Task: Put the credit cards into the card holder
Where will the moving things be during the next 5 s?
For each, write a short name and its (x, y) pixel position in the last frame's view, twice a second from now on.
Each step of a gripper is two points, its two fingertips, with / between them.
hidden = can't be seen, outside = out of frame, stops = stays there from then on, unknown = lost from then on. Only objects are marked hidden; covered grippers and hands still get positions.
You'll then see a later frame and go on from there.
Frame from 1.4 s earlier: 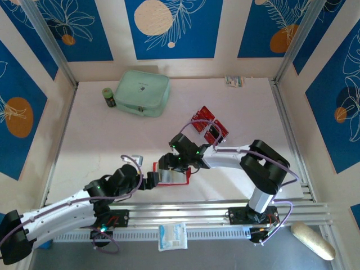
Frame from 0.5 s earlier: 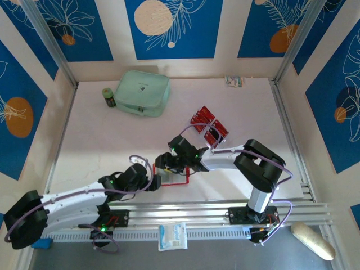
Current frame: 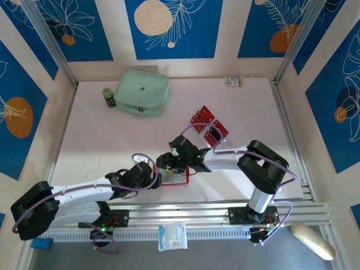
red credit card with gold emblem: (211, 138) (211, 138) (211, 138) (211, 138) hidden hidden hidden (211, 140) (210, 140) hidden (188, 158)
robot's right gripper: (158, 165)/(166, 167) (167, 167)/(170, 168) (167, 171)/(167, 171) (166, 171)/(166, 171) (164, 170)/(166, 170) (182, 146)/(189, 147) (203, 141)/(210, 139) (210, 138)/(216, 136) (211, 139)/(214, 138) (208, 131)/(208, 131) (195, 142)/(195, 142)

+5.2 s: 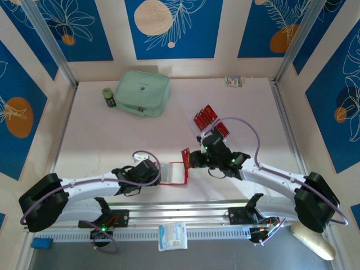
red credit card with gold emblem: (188, 158) (180, 164) (174, 169) (174, 170) (173, 171) (173, 172) (172, 172) (172, 172) (172, 173) (174, 171) (177, 169)
robot's left gripper: (138, 176)/(155, 176) (138, 176)/(155, 175) (138, 176)/(155, 175) (138, 176)/(154, 175) (138, 176)/(154, 175) (138, 176)/(154, 175) (138, 176)/(155, 175) (139, 174)/(157, 176) (143, 166)/(162, 169) (141, 169)/(160, 172) (141, 169)/(160, 172)
robot's right gripper: (190, 157)/(191, 157) (178, 167)/(178, 167) (176, 168)/(176, 168) (177, 168)/(178, 168) (176, 169)/(176, 169) (176, 171)/(177, 171) (176, 171)/(176, 171) (176, 172)/(176, 172) (176, 172)/(176, 172) (176, 172)/(176, 172) (181, 166)/(182, 166)

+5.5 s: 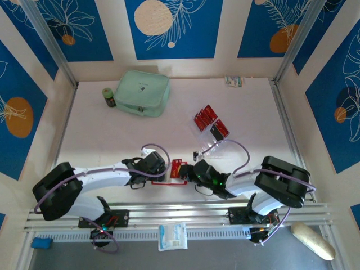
red credit card with gold emblem: (177, 169) (175, 168) (175, 168) (174, 169) (172, 171) (171, 172) (169, 172) (168, 172) (171, 169) (175, 167) (175, 167)
robot's right gripper: (181, 167)/(181, 167) (178, 167)/(178, 167) (178, 167)/(178, 167) (178, 168)/(178, 168) (176, 169)/(176, 169) (175, 171)/(175, 171) (174, 171)/(174, 171) (172, 171)/(172, 171) (172, 171)/(172, 171) (179, 164)/(179, 164) (177, 168)/(177, 168)

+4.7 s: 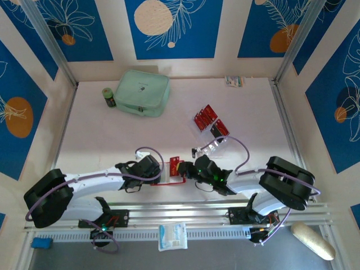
red credit card with gold emblem: (176, 166) (175, 167) (173, 168) (173, 169) (172, 171) (171, 172) (172, 171) (176, 168) stops
robot's right gripper: (179, 165)/(179, 165) (176, 168)/(176, 168) (176, 166)/(176, 166) (176, 169)/(176, 169) (175, 169)/(176, 169) (175, 171)/(175, 171) (174, 171)/(174, 171) (179, 167)/(179, 167) (177, 168)/(177, 168) stops

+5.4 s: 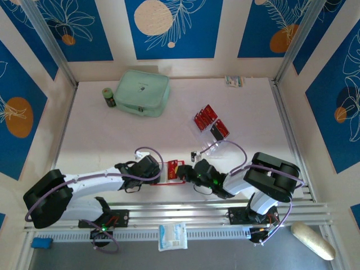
robot's left gripper: (137, 174)/(155, 174) (137, 174)/(155, 174) (137, 174)/(155, 174) (137, 174)/(155, 174) (137, 174)/(154, 174) (134, 172)/(153, 172) (127, 171)/(147, 171) (130, 171)/(150, 171) (136, 173)/(155, 173) stops
robot's right gripper: (177, 168)/(177, 168) (178, 168)/(178, 168) (177, 169)/(178, 169) (177, 169)/(177, 169) (175, 168)/(175, 168) (179, 163)/(179, 163) (184, 166)/(184, 166) (183, 167)/(183, 167) (177, 164)/(177, 164) (174, 163)/(175, 163) (172, 162)/(172, 162)

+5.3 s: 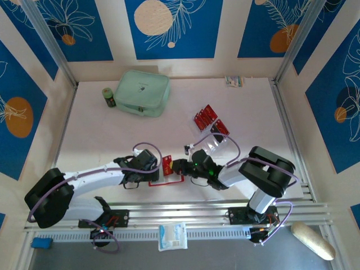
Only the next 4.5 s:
red credit card with gold emblem: (169, 165) (169, 169) (169, 170) (168, 170) (170, 169) (174, 169) (178, 168) (186, 163) (193, 159) (197, 156)
robot's left gripper: (134, 173)/(153, 173) (134, 174)/(153, 173) (134, 173)/(153, 173) (134, 174)/(153, 173) (133, 173)/(153, 173) (131, 167)/(151, 167) (124, 168)/(145, 167) (132, 168)/(152, 168) (148, 163)/(167, 164) (154, 167)/(174, 169)
robot's right gripper: (171, 164)/(172, 164) (172, 168)/(173, 168) (174, 169)/(174, 169) (172, 168)/(172, 168) (170, 168)/(170, 168) (176, 161)/(176, 161) (181, 167)/(181, 167) (182, 167)/(182, 167) (191, 155)/(191, 155) (203, 158)/(203, 158)

